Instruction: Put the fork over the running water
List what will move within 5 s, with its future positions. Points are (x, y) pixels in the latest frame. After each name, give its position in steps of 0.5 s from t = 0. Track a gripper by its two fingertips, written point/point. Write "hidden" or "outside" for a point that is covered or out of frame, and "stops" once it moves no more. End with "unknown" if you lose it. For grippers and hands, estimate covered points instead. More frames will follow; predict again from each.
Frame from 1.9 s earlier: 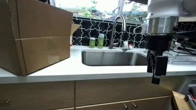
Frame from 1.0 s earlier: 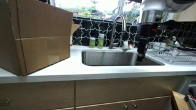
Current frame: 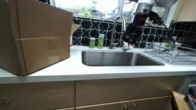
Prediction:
gripper: (133, 44)/(127, 43) (124, 49)/(116, 48) (111, 57)/(102, 58) (105, 60)/(97, 61) (106, 61)/(97, 62) (107, 66)/(98, 67) (105, 69)/(96, 70) (102, 71)/(94, 71) (100, 73)/(92, 73) (97, 75)/(94, 75) (96, 74)/(96, 74)

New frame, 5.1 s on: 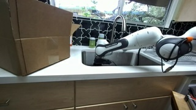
metal fork: hidden hidden hidden (110, 62) (114, 61) (118, 60) (122, 58) (124, 57) (127, 57) stops
gripper: (96, 74)/(96, 74) (96, 72)/(96, 72) (98, 67)/(98, 67) (107, 62)/(107, 62) (115, 60)/(114, 61) (117, 58)/(117, 58) (120, 57)/(120, 58) (123, 57)/(123, 57) (126, 56)/(126, 56) stops

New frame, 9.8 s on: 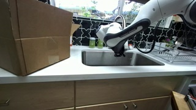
metal fork: (126, 57) (126, 57) (126, 57) (126, 57) (124, 59) (121, 62) hidden hidden hidden hidden hidden
gripper: (124, 56)/(124, 56) (125, 56)/(124, 56) (125, 56)/(125, 56) (126, 56)/(125, 56) (125, 58)/(124, 58) (115, 63)/(114, 63) (110, 67)/(109, 67) (108, 63)/(103, 65) (111, 53)/(102, 54) (126, 40)/(115, 43) (141, 31)/(129, 34)

